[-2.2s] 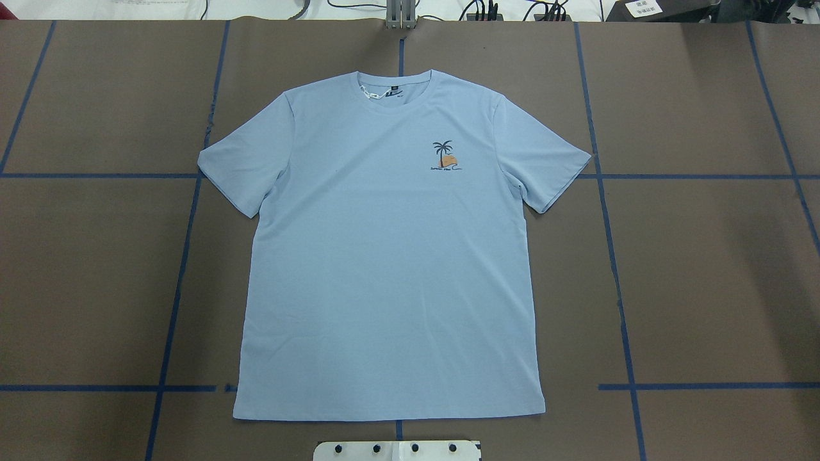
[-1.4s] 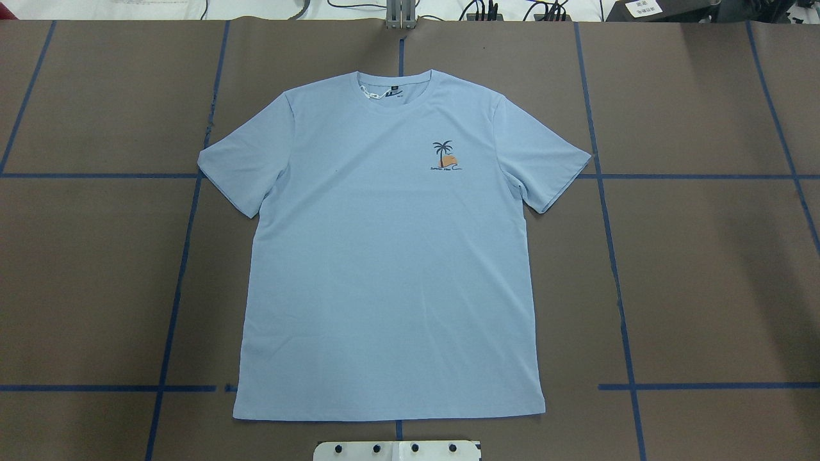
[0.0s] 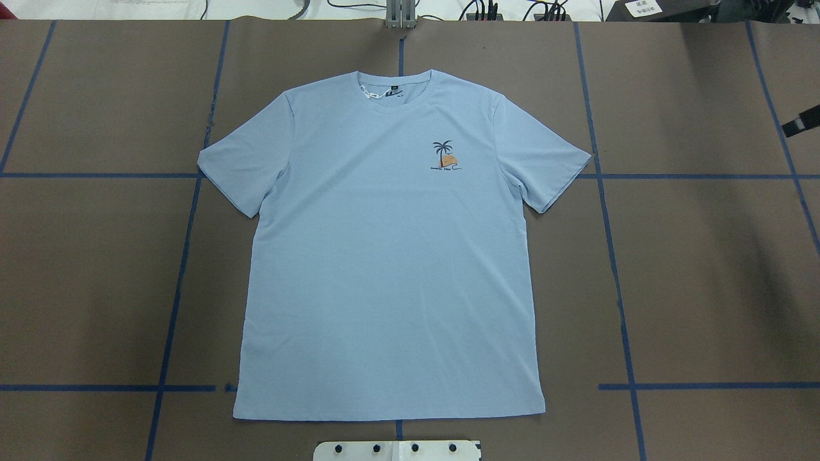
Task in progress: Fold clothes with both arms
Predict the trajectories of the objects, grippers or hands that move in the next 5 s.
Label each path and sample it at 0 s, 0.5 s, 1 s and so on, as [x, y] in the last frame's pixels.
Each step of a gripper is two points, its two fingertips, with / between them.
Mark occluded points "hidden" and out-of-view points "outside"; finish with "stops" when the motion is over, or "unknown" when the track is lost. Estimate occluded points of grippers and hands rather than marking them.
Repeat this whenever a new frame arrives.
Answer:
robot's right gripper: [782, 131]/outside [651, 112]/[691, 109] [577, 138]/[616, 136] [571, 157]/[603, 154] [571, 164]/[598, 161] [581, 160]/[585, 160] [568, 145]/[568, 145] [510, 136]/[511, 136] [461, 140]/[461, 140] [450, 134]/[450, 134] [441, 128]/[442, 128]

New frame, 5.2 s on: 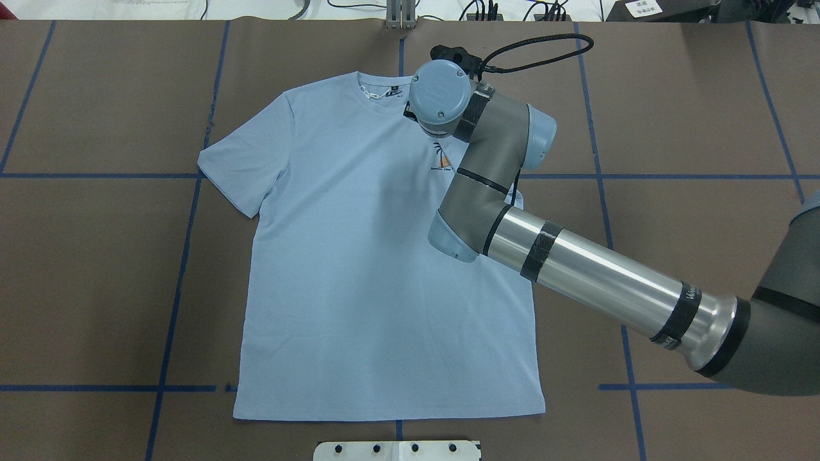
robot's left gripper: outside outside outside [46, 108]/[88, 112] [149, 135]/[182, 133] [190, 159]/[214, 158] [196, 162]/[213, 161] [194, 162]/[211, 161] [201, 160]/[213, 160] [219, 149]/[220, 149] [270, 152]/[271, 152]
robot's right gripper: [439, 127]/[443, 128] [441, 104]/[476, 108] [532, 59]/[582, 55] [663, 46]/[709, 33] [686, 50]/[732, 36] stops

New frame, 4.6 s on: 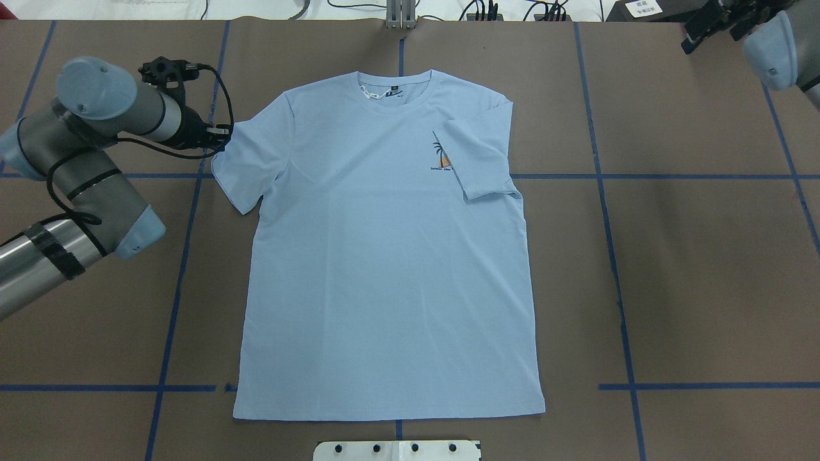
robot's left gripper: [230, 146]/[231, 146] [288, 157]/[289, 157] [313, 158]/[314, 158] [321, 153]/[329, 152] [295, 162]/[339, 156] [272, 194]/[318, 189] [243, 247]/[289, 244] [216, 308]/[257, 306] [218, 365]/[257, 361] [225, 395]/[254, 391] [226, 406]/[255, 403]
robot's right gripper: [687, 50]/[732, 38] [686, 51]/[732, 38] [686, 50]/[732, 37] [685, 51]/[730, 39] [645, 84]/[693, 77] [578, 172]/[628, 176] [542, 275]/[593, 289] [535, 317]/[585, 334] [534, 334]/[584, 351] stops

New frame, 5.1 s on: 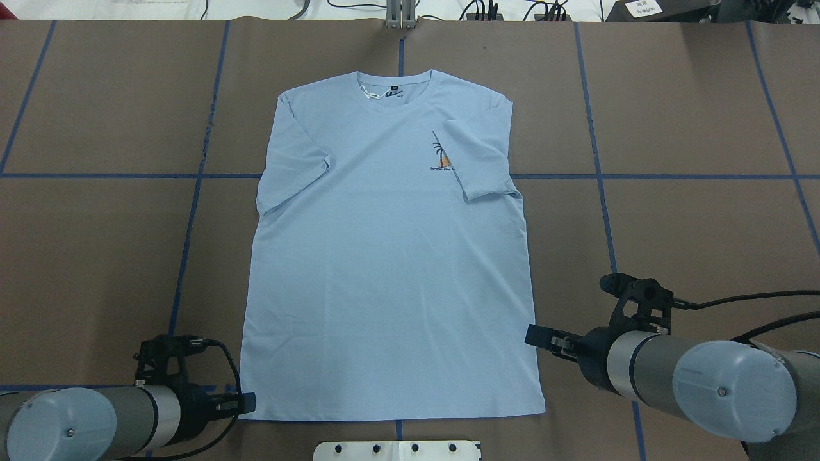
robot's left gripper: [227, 406]/[255, 404] [233, 411]/[253, 409] [237, 413]/[251, 412] [245, 413]/[245, 413] [253, 413]/[253, 413] [256, 414]/[256, 414] [257, 414]/[257, 414] [257, 414]/[257, 414] [257, 414]/[257, 414] [258, 413]/[259, 413] [248, 434]/[249, 434]
robot's right gripper: [531, 337]/[582, 354] [531, 337]/[582, 354] [531, 337]/[582, 354] [532, 341]/[583, 357] [527, 357]/[575, 376] [526, 388]/[564, 404] [531, 395]/[557, 406] [535, 397]/[551, 404] [536, 400]/[549, 406] [541, 404]/[541, 404] [548, 391]/[548, 391]

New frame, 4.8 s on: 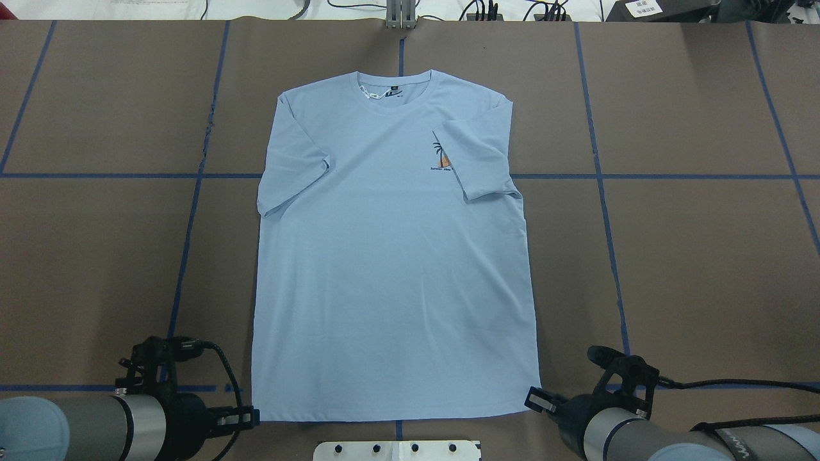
light blue T-shirt: [395, 251] [388, 275] [385, 252] [377, 219] [373, 204] [375, 200] [377, 193] stops
robot's left gripper: [257, 416]/[257, 416] [224, 443]/[224, 443] [219, 324]/[219, 324] [211, 217]/[211, 217] [220, 158]/[220, 158] [235, 137]/[235, 137] [241, 136]/[241, 136] [244, 134]/[246, 134] [221, 146]/[260, 152] [207, 215]/[250, 219] [225, 254]/[262, 258]
robot's right gripper: [540, 397]/[540, 397] [571, 372]/[572, 372] [556, 284]/[556, 284] [537, 179]/[538, 179] [510, 129]/[510, 129] [501, 114]/[501, 114] [502, 116]/[502, 116] [496, 123]/[497, 123] [480, 108]/[516, 112] [477, 108]/[521, 112] [479, 110]/[523, 114]

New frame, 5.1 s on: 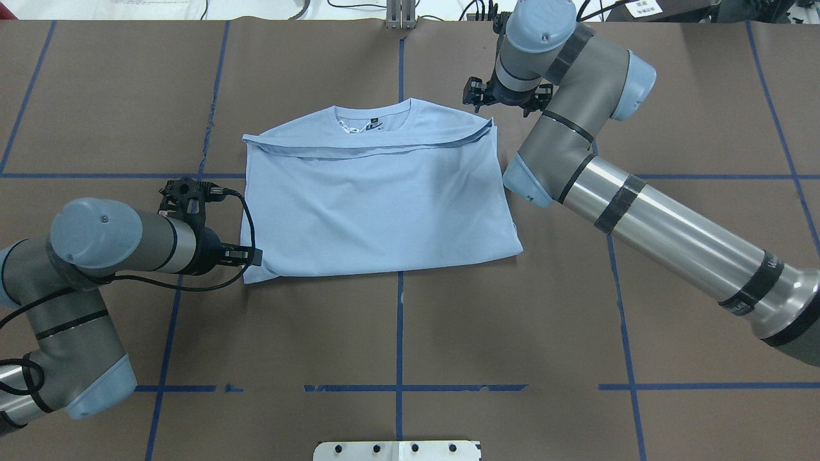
light blue T-shirt: [377, 193] [377, 193] [377, 193] [377, 193] [354, 192] [315, 173] [305, 167] [303, 164] stops
robot's left gripper: [227, 256]/[262, 259] [236, 263]/[257, 265] [242, 267]/[256, 269] [238, 270]/[238, 270] [188, 215]/[188, 215] [171, 126]/[171, 126] [169, 86]/[170, 86] [151, 84]/[180, 97] [147, 85]/[187, 103] stops
robot's right gripper: [479, 110]/[523, 114] [478, 110]/[523, 114] [479, 110]/[523, 114] [478, 110]/[523, 114] [477, 110]/[522, 115] [475, 109]/[519, 113] [471, 111]/[516, 116] [440, 128]/[483, 136] [397, 155]/[426, 163] [394, 174]/[418, 179] [398, 176]/[421, 180]

